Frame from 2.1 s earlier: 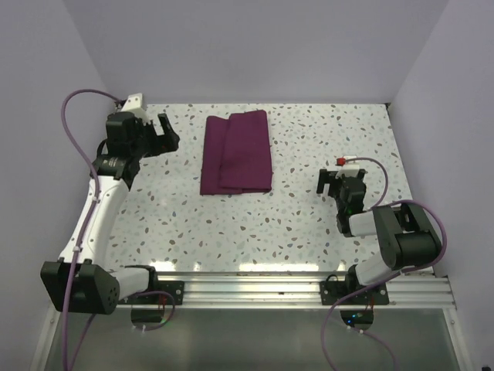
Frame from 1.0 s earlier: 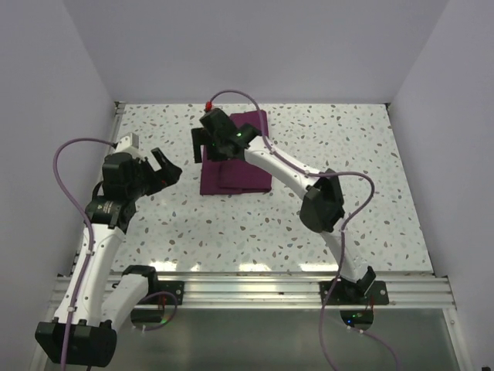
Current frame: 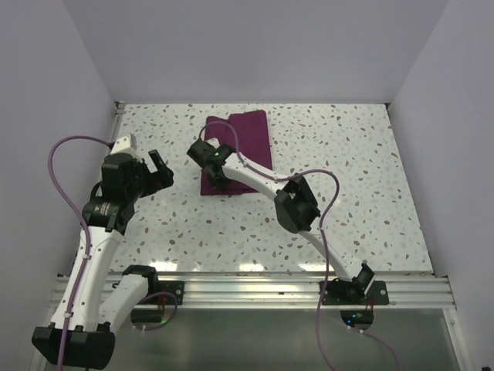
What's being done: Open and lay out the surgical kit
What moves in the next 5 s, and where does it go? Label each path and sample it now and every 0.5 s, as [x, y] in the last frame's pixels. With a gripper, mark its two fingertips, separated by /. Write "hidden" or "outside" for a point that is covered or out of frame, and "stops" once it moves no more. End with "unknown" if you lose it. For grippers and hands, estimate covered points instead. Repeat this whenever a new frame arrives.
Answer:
purple wrap cloth: [236, 153] [241, 152] [247, 152] [253, 154] [258, 156] [245, 157] [231, 157] [231, 158] [232, 158] stops
robot's left gripper: [145, 181]/[171, 172] [151, 168]/[176, 160] [203, 156]/[227, 159] [217, 180]/[238, 187] [228, 184]/[228, 184] [150, 144]/[152, 143] [128, 180]/[154, 171] [127, 186]/[154, 176] [127, 191]/[154, 181] [129, 192]/[156, 182] [131, 182]/[158, 172]
robot's right gripper: [225, 184]/[225, 184] [226, 155]/[226, 155] [310, 157]/[310, 157] [320, 170]/[348, 175] [322, 167]/[351, 172] [301, 139]/[329, 143] [289, 135]/[313, 137] [297, 152]/[315, 154] [305, 149]/[313, 151] [308, 149]/[308, 149] [311, 152]/[312, 152]

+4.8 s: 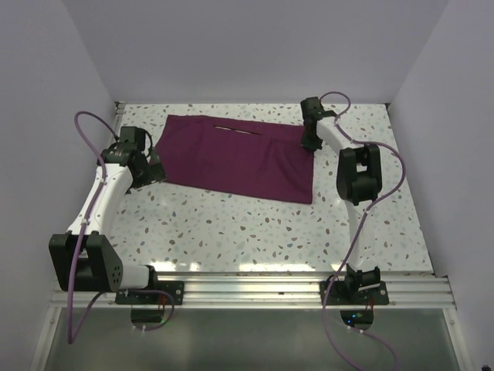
purple wrap cloth: [235, 158] [235, 159] [231, 178] [227, 198] stops
steel scalpel handle: hidden hidden hidden [211, 146] [211, 146] [211, 146] [211, 146] [211, 146] [210, 152] [205, 189] [201, 225]
robot's left gripper: [131, 191]/[158, 181] [132, 178]/[159, 168] [131, 169]/[158, 158] [122, 176]/[149, 162] [148, 169]/[174, 160] [198, 131]/[216, 130] [208, 134]/[220, 134] [207, 140]/[219, 141] [214, 141]/[214, 141] [206, 148]/[206, 148] [202, 219]/[203, 219]
robot's right gripper: [311, 151]/[311, 151] [300, 147]/[300, 147] [261, 224]/[262, 224] [284, 265]/[310, 258] [262, 223]/[289, 214] [257, 196]/[284, 187] [263, 194]/[290, 186] [266, 193]/[293, 185] [268, 192]/[295, 183] [260, 175]/[286, 168] [237, 145]/[260, 142]

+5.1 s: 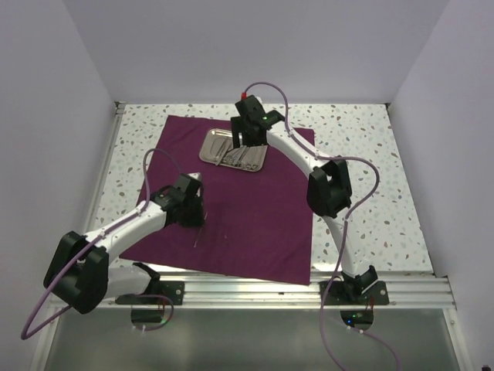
steel surgical scissors: [252, 156] [252, 156] [252, 156] [252, 156] [252, 156] [253, 155] [266, 173] [285, 219] [291, 251] stops
robot's left gripper: [198, 223]/[204, 223] [189, 223]/[208, 221] [190, 223]/[208, 220] [189, 219]/[207, 218] [188, 219]/[207, 219] [190, 213]/[209, 212] [199, 190]/[218, 190] [220, 159]/[237, 161] [225, 148]/[240, 151] [212, 138]/[226, 140] [216, 136]/[228, 138]
robot's right gripper: [239, 145]/[261, 143] [244, 145]/[259, 144] [246, 145]/[258, 144] [250, 143]/[262, 144] [255, 143]/[256, 143] [255, 141]/[256, 141] [264, 140]/[264, 140] [290, 220]/[290, 220] [278, 225]/[298, 228] [279, 220]/[298, 223] [274, 214]/[291, 216]

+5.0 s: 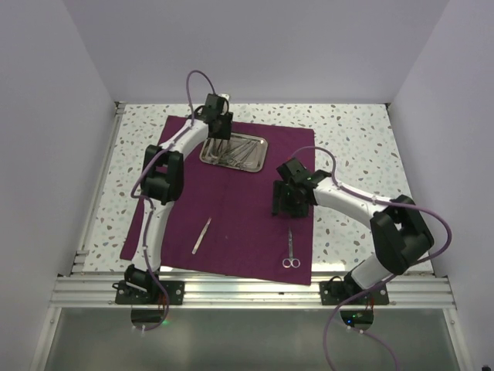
steel tweezers: [219, 148] [217, 148] [209, 157] [195, 205] [195, 226] stops
pointed steel tweezers: [223, 152] [223, 153] [224, 155] [224, 155] [224, 155] [224, 155] [224, 155] [211, 151] [203, 157] [224, 205] [239, 240]
robot's left gripper: [216, 135]/[228, 137] [222, 138]/[222, 138] [212, 136]/[212, 136] [200, 202]/[200, 202] [198, 190]/[212, 190] [225, 141]/[237, 142] [224, 141]/[230, 142] [221, 143]/[221, 143] [205, 140]/[205, 140] [231, 214]/[237, 214] [232, 163]/[252, 165]
robot's right gripper: [274, 214]/[291, 216] [273, 216]/[289, 218] [272, 214]/[287, 215] [269, 209]/[286, 209] [269, 209]/[293, 209] [275, 213]/[300, 213] [279, 213]/[303, 213] [279, 213]/[304, 213] [277, 212]/[302, 213] [282, 215]/[307, 217] [270, 188]/[295, 191]

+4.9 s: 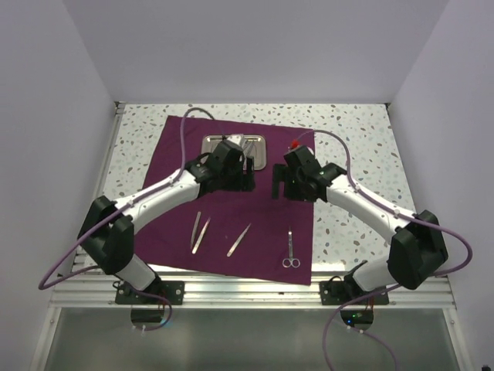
ring-handled steel forceps: hidden [234, 152] [234, 152] [234, 152] [234, 153] [234, 154] [234, 155] [233, 156] [232, 157] [230, 166] [229, 169]
robot's left gripper: [232, 185]/[253, 186] [220, 145]/[238, 148] [225, 138]/[242, 143] [221, 136]/[234, 140] [225, 140]/[225, 140] [231, 144]/[238, 145] [230, 140]/[242, 144] [227, 137]/[240, 141] [224, 140]/[237, 143] [220, 152]/[232, 154] [220, 156]/[226, 157]
robot's right gripper: [273, 196]/[298, 198] [284, 203]/[309, 205] [288, 207]/[314, 208] [284, 203]/[310, 203] stops

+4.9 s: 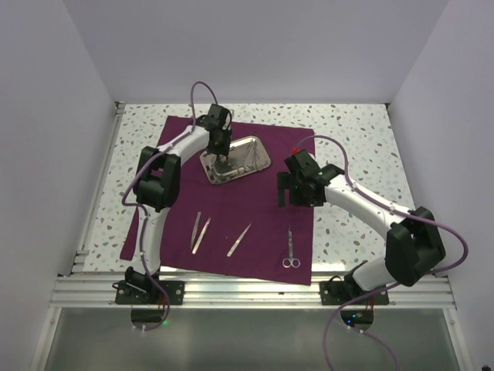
robot's left gripper: [220, 156]/[227, 157] [221, 157]/[221, 157] [221, 157]/[221, 157] [214, 159]/[229, 160] [216, 158]/[231, 159] [226, 173]/[240, 176] [231, 179]/[239, 179] [229, 180]/[236, 181] [229, 177]/[235, 178] [228, 174]/[232, 175] [228, 175]/[228, 175]

